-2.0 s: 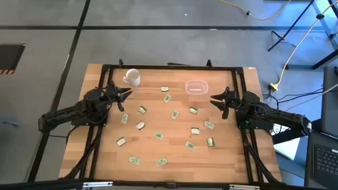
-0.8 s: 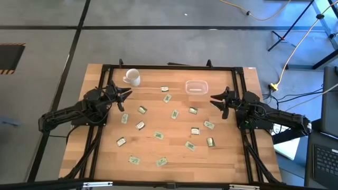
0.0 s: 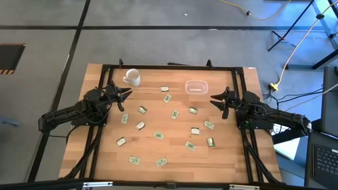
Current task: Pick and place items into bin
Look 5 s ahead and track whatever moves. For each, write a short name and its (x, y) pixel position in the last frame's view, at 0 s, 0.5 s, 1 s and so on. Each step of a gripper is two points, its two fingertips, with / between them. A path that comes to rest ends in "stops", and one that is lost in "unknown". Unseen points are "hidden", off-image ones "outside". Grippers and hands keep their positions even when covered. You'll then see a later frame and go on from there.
robot's right gripper: (210, 101)/(211, 97) (210, 101)/(211, 97) (210, 101)/(211, 97) (210, 101)/(211, 97) (210, 101)/(211, 97) (212, 103)/(212, 98) (216, 104)/(218, 100) (216, 108)/(218, 104) (214, 105)/(217, 102) (214, 107)/(216, 104) (215, 105)/(215, 105)

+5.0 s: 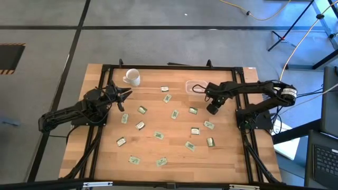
robot's right gripper: (215, 105)/(215, 105) (203, 94)/(204, 94) (191, 85)/(191, 84) (192, 87)/(192, 87) (192, 87)/(192, 87) (192, 87)/(192, 87) (191, 88)/(193, 86) (190, 99)/(191, 94) (192, 112)/(192, 107) (193, 113)/(194, 108) (194, 111)/(194, 110)

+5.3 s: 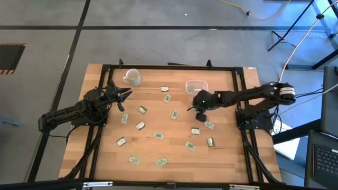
green and white packet: (194, 108) (194, 87) stops
robot's right gripper: (193, 107)/(194, 106) (196, 87)/(197, 86) (197, 87)/(198, 86) (198, 93)/(200, 89) (207, 120)/(208, 117) (209, 126)/(210, 123) (209, 127)/(210, 124) (206, 122)/(206, 121) (195, 95)/(196, 94) (199, 84)/(200, 84) (200, 86)/(200, 85)

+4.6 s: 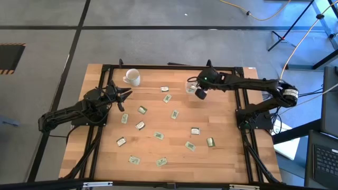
robot's right gripper: (199, 83)/(200, 82) (199, 85)/(200, 84) (200, 87)/(201, 86) (200, 88)/(202, 86) (192, 98)/(193, 95) (193, 123)/(192, 120) (194, 132)/(193, 129) (195, 132)/(194, 129) (195, 131)/(195, 129) (194, 120)/(194, 119) (194, 85)/(194, 84)

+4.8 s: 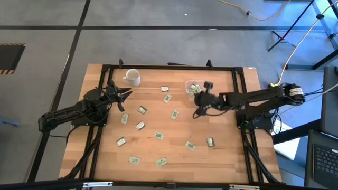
robot's right gripper: (194, 94)/(194, 93) (194, 84)/(195, 84) (196, 87)/(196, 86) (196, 88)/(197, 85) (203, 102)/(204, 99) (210, 130)/(211, 126) (210, 142)/(211, 138) (211, 141)/(211, 138) (211, 139)/(211, 138) (202, 113)/(202, 113) (195, 85)/(195, 84)

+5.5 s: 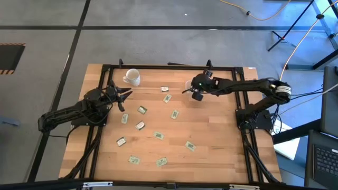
robot's right gripper: (195, 83)/(196, 82) (196, 85)/(196, 83) (192, 85)/(193, 81) (179, 108)/(178, 104) (176, 114)/(175, 110) (176, 115)/(176, 111) (176, 113)/(176, 111) (181, 107)/(181, 105) (195, 87)/(196, 85) (198, 86)/(198, 85) (197, 87)/(198, 85)

